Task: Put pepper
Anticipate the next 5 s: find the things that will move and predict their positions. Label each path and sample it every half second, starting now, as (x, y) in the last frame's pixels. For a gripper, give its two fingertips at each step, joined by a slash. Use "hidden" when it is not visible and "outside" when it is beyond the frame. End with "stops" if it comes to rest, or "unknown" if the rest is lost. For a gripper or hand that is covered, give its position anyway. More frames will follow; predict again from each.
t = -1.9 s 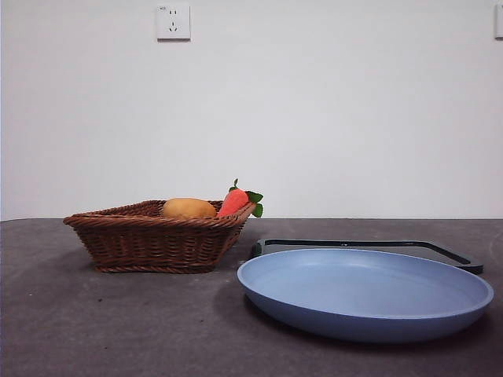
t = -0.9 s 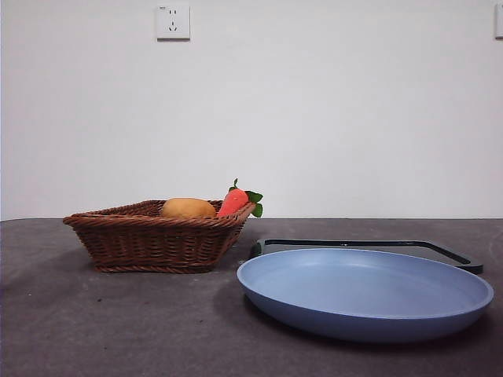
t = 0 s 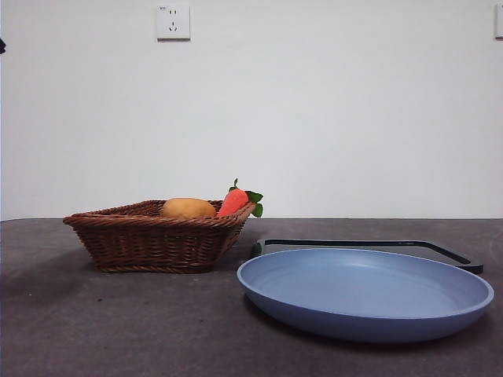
blue plate: (365, 295) (365, 295) (365, 295) (365, 295) (364, 294) (399, 154) (408, 90) (408, 89) (408, 89) (395, 142) (344, 175)
green pepper: hidden hidden hidden hidden hidden hidden hidden hidden (167, 225) (202, 128) (278, 133)
left gripper: (0, 67)/(4, 51) (0, 41)/(17, 24) (0, 41)/(18, 23) (0, 41)/(18, 23) (0, 51)/(23, 34) (89, 127)/(133, 114) (129, 204)/(173, 196) (123, 244)/(171, 238) (145, 236)/(171, 232) (182, 135)/(208, 128) (255, 140)/(286, 139)
right gripper: outside outside (464, 170)/(501, 173) (434, 273)/(477, 279) (441, 282)/(454, 283) (481, 135)/(493, 138) (494, 72)/(501, 78) (494, 71)/(501, 76) (494, 71)/(501, 76) (476, 126)/(485, 130) (425, 170)/(435, 173)

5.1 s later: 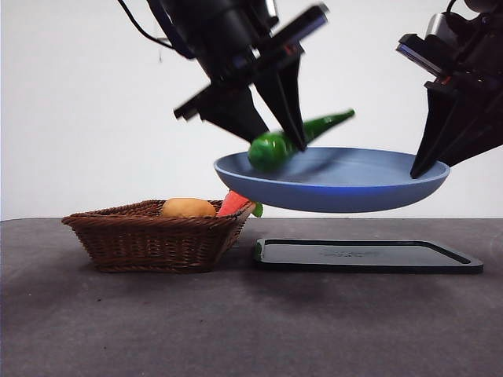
blue plate: (332, 180) (332, 185) (343, 186) (368, 198) (357, 230) (356, 243) stops
green pepper: (296, 141) (295, 172) (308, 173) (343, 188) (339, 223) (339, 234) stops
left gripper: (272, 149)/(303, 149) (269, 171)/(301, 175) (269, 156)/(307, 141) outside outside outside outside outside outside outside outside
right gripper: (413, 177)/(423, 180) (416, 181)/(425, 182) (425, 182)/(434, 184) (442, 195)/(451, 198) (420, 230)/(431, 232) (417, 242)/(433, 244) outside outside outside outside outside

